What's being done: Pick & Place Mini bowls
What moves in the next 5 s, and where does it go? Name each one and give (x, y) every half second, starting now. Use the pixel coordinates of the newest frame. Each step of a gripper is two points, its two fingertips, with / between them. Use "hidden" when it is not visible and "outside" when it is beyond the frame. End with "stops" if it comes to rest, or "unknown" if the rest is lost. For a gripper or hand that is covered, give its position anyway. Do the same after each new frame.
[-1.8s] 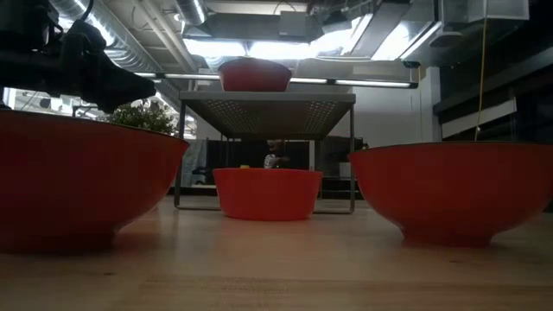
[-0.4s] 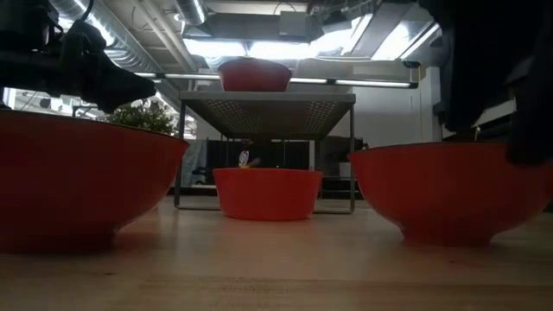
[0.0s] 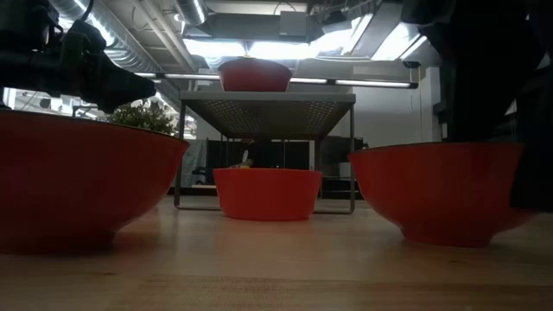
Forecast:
red footed bowl with dark rim: (455, 192) (455, 192) (449, 195) (458, 176) (445, 101) (395, 21) (317, 0) (265, 0) (247, 7) (255, 39) (258, 53)
robot's right gripper: (505, 200)/(448, 156) (478, 185)/(460, 170) (497, 195)/(488, 190) (517, 147)/(514, 147) (489, 42)/(486, 44) outside outside outside outside (255, 27)/(255, 27) (262, 47)/(262, 48)

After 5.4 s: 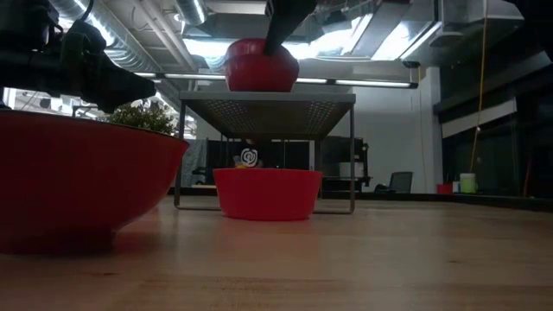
red footed bowl with dark rim: hidden hidden hidden hidden hidden hidden hidden hidden hidden (551, 183) (539, 143)
robot's right gripper: (264, 49)/(264, 50) (262, 43)/(262, 44) (259, 10)/(258, 16) outside outside outside outside outside outside outside outside

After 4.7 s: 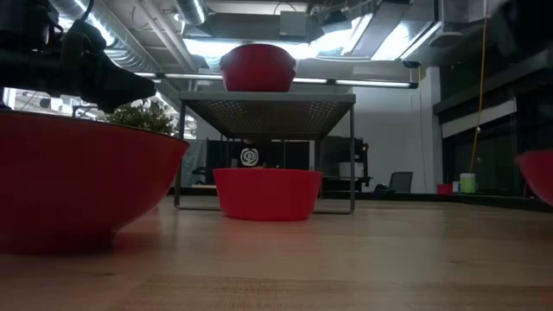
red footed bowl with dark rim: (551, 183) (530, 116) (490, 70) (412, 30) (356, 11) (322, 9) (297, 12) (276, 21) (266, 39) (262, 51) (259, 55)
robot's right gripper: outside outside (489, 41)/(489, 42) outside outside outside outside (278, 16)/(278, 16) (272, 40)/(271, 40) (272, 43)/(271, 43) (274, 46)/(271, 44)

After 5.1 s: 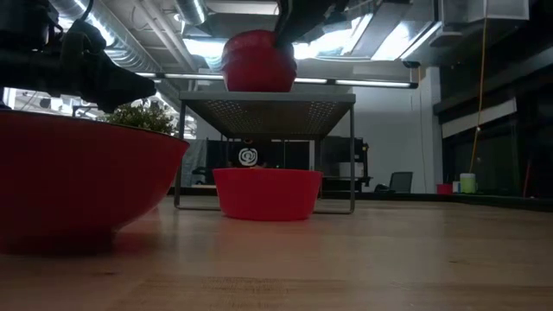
red flat-bottomed plastic bowl: (268, 194) (268, 194) (268, 194) (268, 194) (268, 194) (268, 194) (268, 194) (268, 194) (267, 194) (272, 163) (281, 111)
robot's right gripper: (275, 45)/(271, 43) (268, 12)/(266, 13) (269, 27)/(266, 27) outside outside outside (273, 50)/(266, 53) (254, 149)/(252, 137) (250, 176)/(250, 166) (254, 175)/(254, 174) (268, 125)/(268, 125)

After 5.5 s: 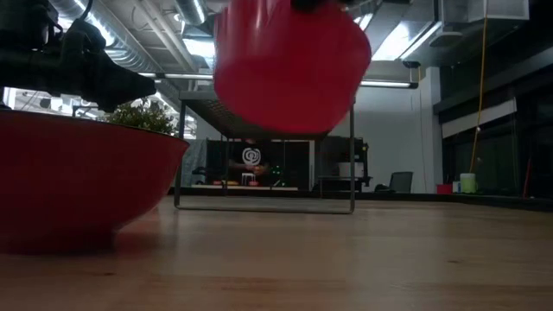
red flat-bottomed plastic bowl: (289, 59) hidden hidden hidden (254, 20) (272, 63) (278, 83) hidden hidden hidden hidden
robot's right gripper: outside outside outside outside outside (277, 45)/(277, 45) (281, 89)/(281, 89) (277, 91)/(278, 91) (277, 84)/(281, 83) (270, 38)/(273, 40) outside

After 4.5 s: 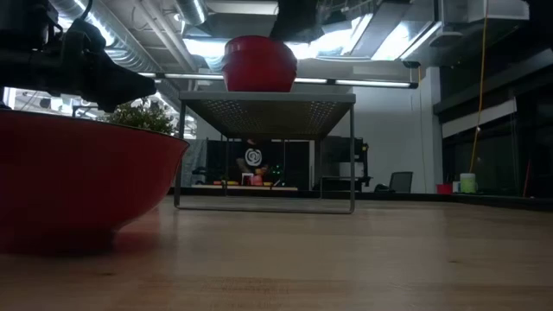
red footed bowl with dark rim: (57, 179) (57, 179) (57, 179) (57, 179) (57, 179) (57, 179) (57, 179) (57, 179) (67, 176) (93, 168) (138, 162)
robot's right gripper: (270, 38)/(273, 40) outside outside outside outside outside (85, 1)/(83, 8) (42, 107)/(48, 90) (92, 150)/(90, 136) (116, 156)/(115, 153) (154, 129)/(154, 129)

